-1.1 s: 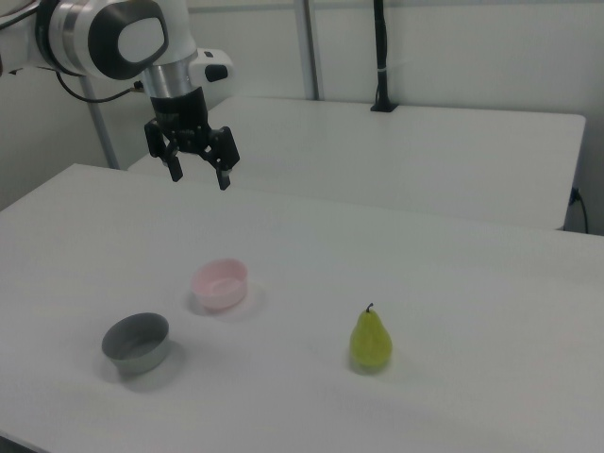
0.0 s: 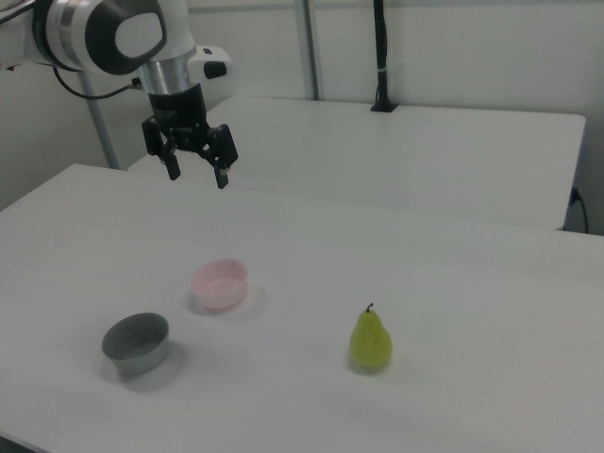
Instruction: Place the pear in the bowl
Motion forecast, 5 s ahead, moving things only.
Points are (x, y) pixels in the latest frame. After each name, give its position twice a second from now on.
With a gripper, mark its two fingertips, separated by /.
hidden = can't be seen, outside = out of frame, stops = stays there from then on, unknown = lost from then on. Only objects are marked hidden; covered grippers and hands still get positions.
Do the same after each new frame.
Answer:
yellow-green pear: (371, 341) (371, 341) (371, 341) (371, 341) (371, 341) (371, 341) (369, 338) (368, 335) (361, 325) (339, 286) (317, 247)
gripper: (223, 186)/(179, 179) (225, 184)/(180, 177) (277, 188)/(222, 194) (339, 212)/(281, 222) (381, 278)/(324, 284) (390, 308)/(337, 311) (396, 325)/(344, 327) (389, 336)/(355, 338) (377, 318)/(343, 320) (351, 275)/(315, 275) (337, 246)/(300, 244)

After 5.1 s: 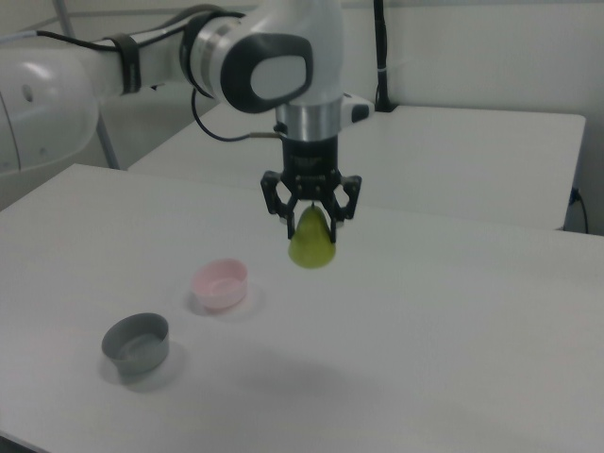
yellow-green pear: (312, 240) (261, 203) (226, 196) (212, 227) (203, 254) (212, 267) (218, 275) stops
gripper: (333, 240)/(295, 238) (274, 187)/(239, 185) (244, 191)/(214, 188) (225, 227)/(198, 222) (217, 258)/(192, 253) (228, 270)/(203, 266) (234, 277)/(208, 273) (244, 264)/(208, 257) (244, 230)/(206, 222) (247, 206)/(207, 194) (253, 199)/(213, 185)

